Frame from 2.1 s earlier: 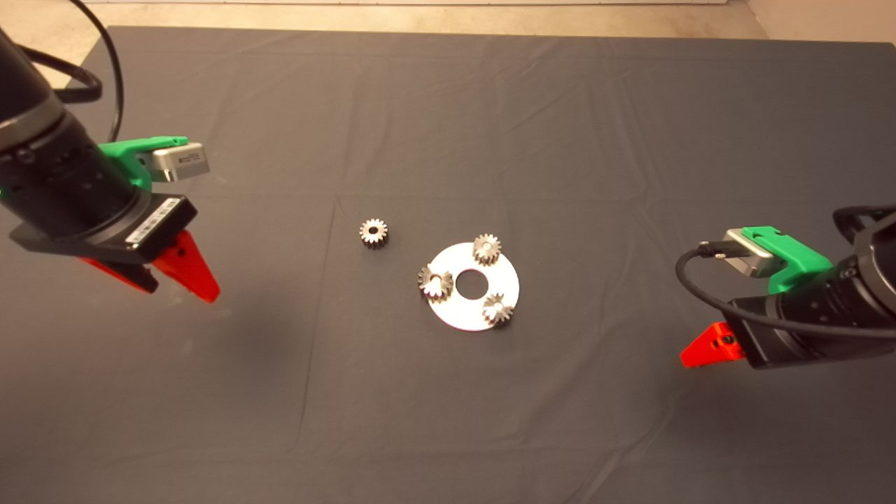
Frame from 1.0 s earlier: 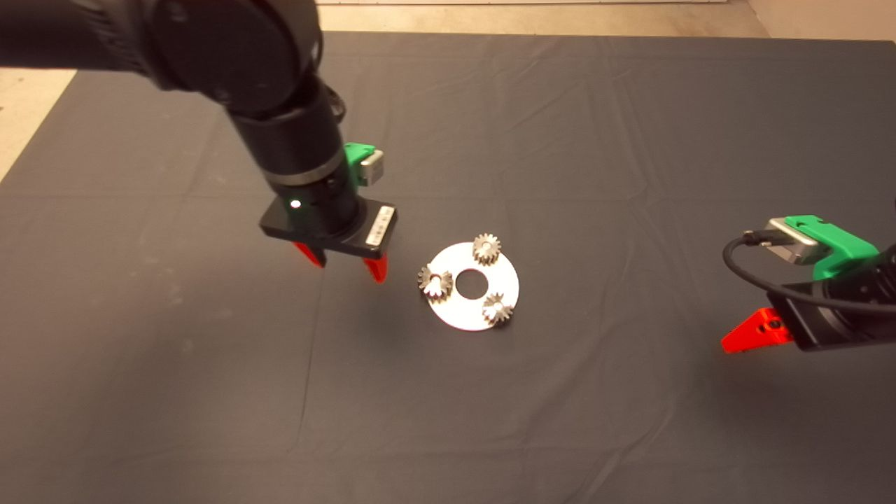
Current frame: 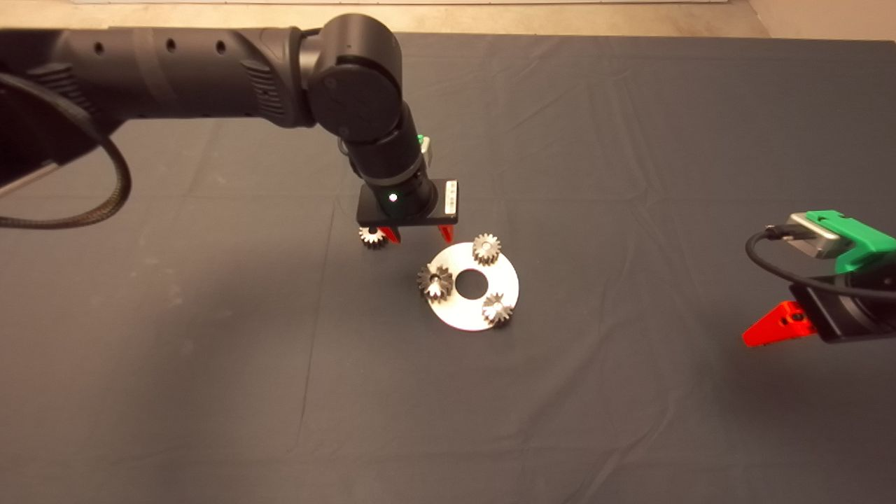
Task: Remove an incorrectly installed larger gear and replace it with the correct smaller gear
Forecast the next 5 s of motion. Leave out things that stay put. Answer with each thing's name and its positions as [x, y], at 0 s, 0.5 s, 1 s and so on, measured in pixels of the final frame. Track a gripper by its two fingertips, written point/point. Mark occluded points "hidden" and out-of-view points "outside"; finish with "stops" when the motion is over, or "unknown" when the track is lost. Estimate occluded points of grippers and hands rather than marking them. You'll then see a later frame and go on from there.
robot's left gripper: [407, 242]/[447, 238] [437, 255]/[475, 252] [419, 256]/[455, 256] [417, 259]/[457, 260] [416, 274]/[463, 275] [418, 285]/[470, 286] [417, 279]/[470, 280] [416, 290]/[467, 290] [415, 286]/[465, 287] [425, 285]/[469, 286] [419, 284]/[459, 287]

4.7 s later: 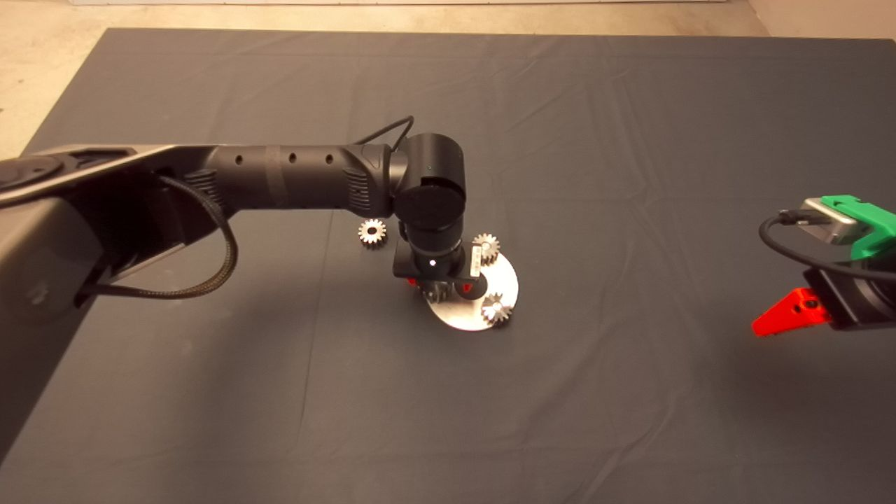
larger metal gear: [435, 284] [435, 284] [435, 284] [435, 284] [435, 284] [435, 278] [435, 260] [423, 240] [388, 238] [354, 236] [332, 245]
robot's left gripper: [424, 285]/[464, 287] [420, 285]/[457, 287] [424, 286]/[454, 287] [425, 286]/[453, 287] [426, 286]/[452, 287] [426, 286]/[452, 287] [424, 262]/[452, 264] [422, 238]/[450, 240] [407, 232]/[436, 234] [364, 231]/[393, 231] [319, 257]/[348, 256]

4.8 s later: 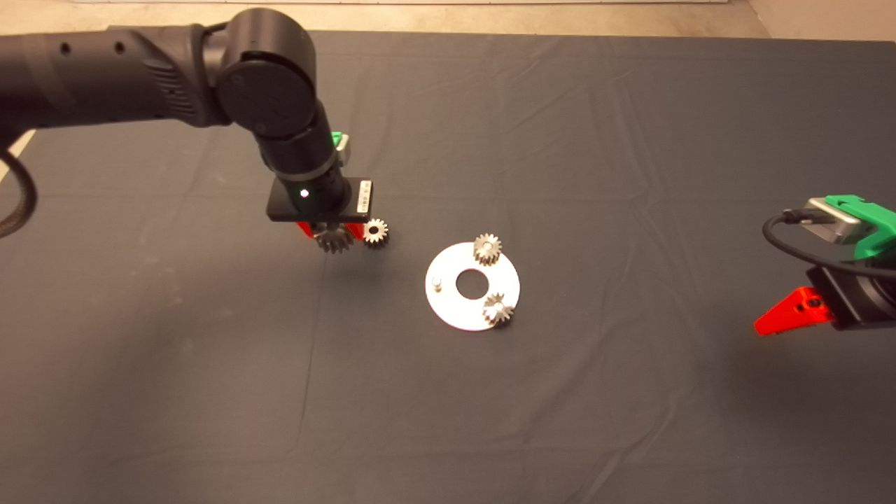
larger metal gear: [333, 235] [330, 260] [326, 286] [324, 302] stops
robot's left gripper: [326, 238]/[355, 237] [312, 281]/[340, 280] [314, 300]/[342, 299] [316, 306]/[345, 305] [318, 305]/[355, 304] [319, 302]/[360, 301] [319, 288]/[366, 287] [322, 277]/[369, 277] [338, 253]/[384, 256] [352, 237]/[396, 241] [354, 232]/[397, 237]

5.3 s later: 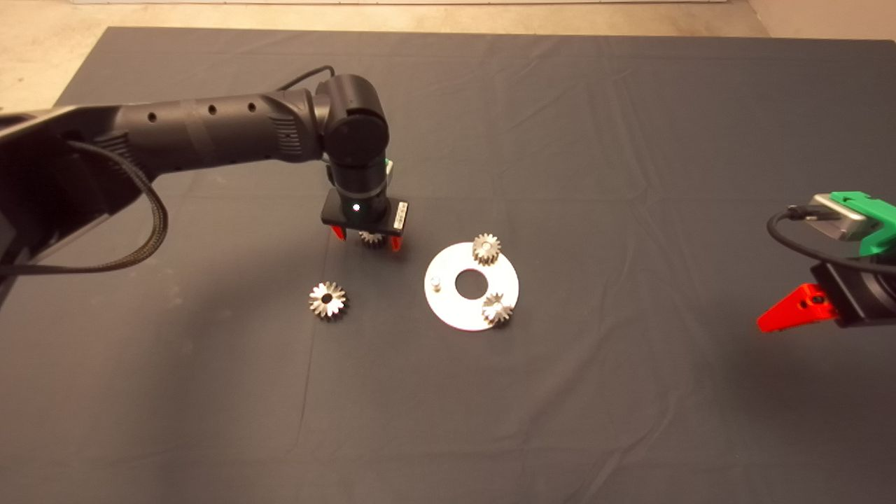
robot's left gripper: [352, 239]/[395, 244] [353, 244]/[394, 250] [355, 240]/[396, 247] [358, 238]/[399, 246] [361, 203]/[403, 210] [355, 196]/[399, 203] [354, 230]/[397, 236] [351, 213]/[393, 218] [353, 213]/[395, 218] stops

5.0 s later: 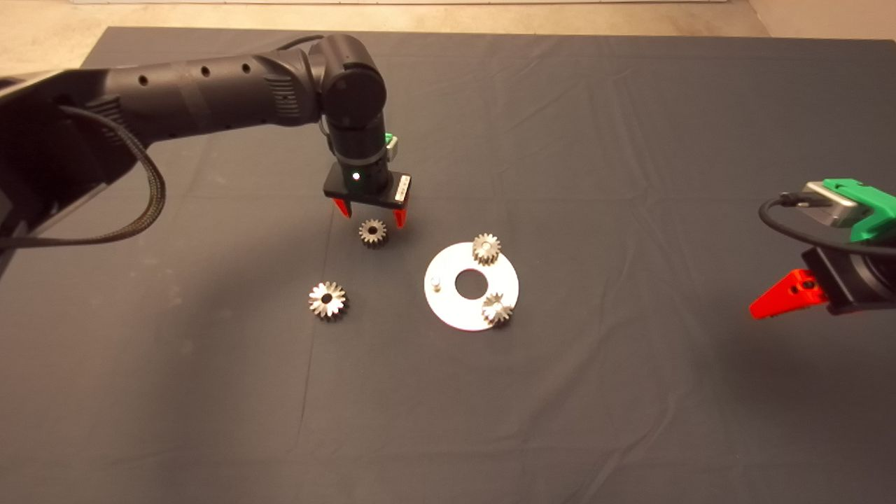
smaller metal gear: [372, 232] [372, 232] [372, 232] [372, 232] [372, 232] [372, 232] [372, 232] [372, 232] [373, 230] [374, 215] [375, 200]
robot's left gripper: [356, 217]/[398, 223] [357, 229]/[399, 234] [358, 229]/[398, 234] [359, 229]/[397, 234] [362, 240]/[396, 245] [361, 239]/[394, 243] [365, 235]/[393, 239] [368, 236]/[391, 239] [368, 236]/[388, 239] [372, 238]/[389, 241] [373, 221]/[391, 224]

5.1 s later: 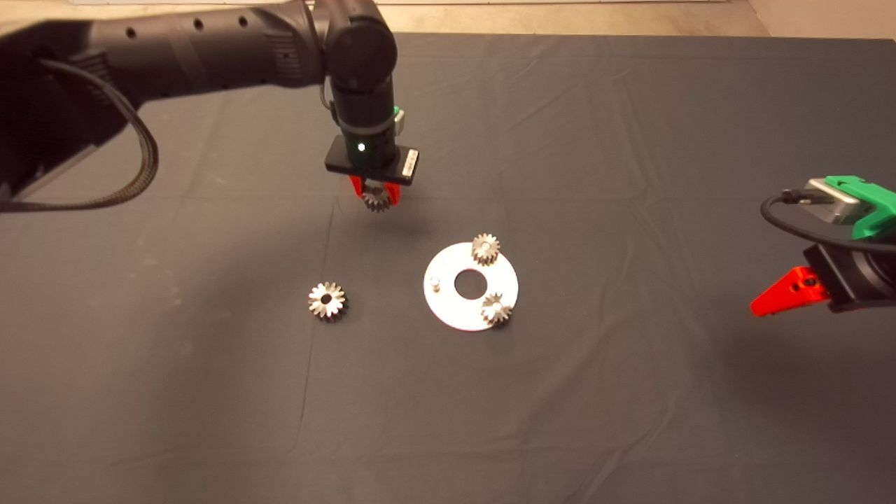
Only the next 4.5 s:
smaller metal gear: [375, 196] [387, 203] [409, 228] [420, 241] [428, 258] [428, 265] [428, 274] [439, 280] [449, 288] [444, 286]
robot's left gripper: [372, 200]/[391, 203] [382, 201]/[401, 204] [405, 231]/[425, 233] [418, 253]/[439, 256] [423, 257]/[443, 259] [423, 259]/[442, 261] [424, 275]/[443, 277] [433, 278]/[452, 280] [445, 286]/[464, 289] [441, 287]/[460, 289]
robot's right gripper: [764, 315]/[834, 314] [763, 313]/[834, 312] [763, 303]/[833, 303] [764, 304]/[834, 304] [765, 302]/[835, 302] [765, 302]/[835, 302] [765, 302]/[835, 302] [765, 302]/[835, 302] [769, 293]/[840, 294] [769, 293]/[840, 294]

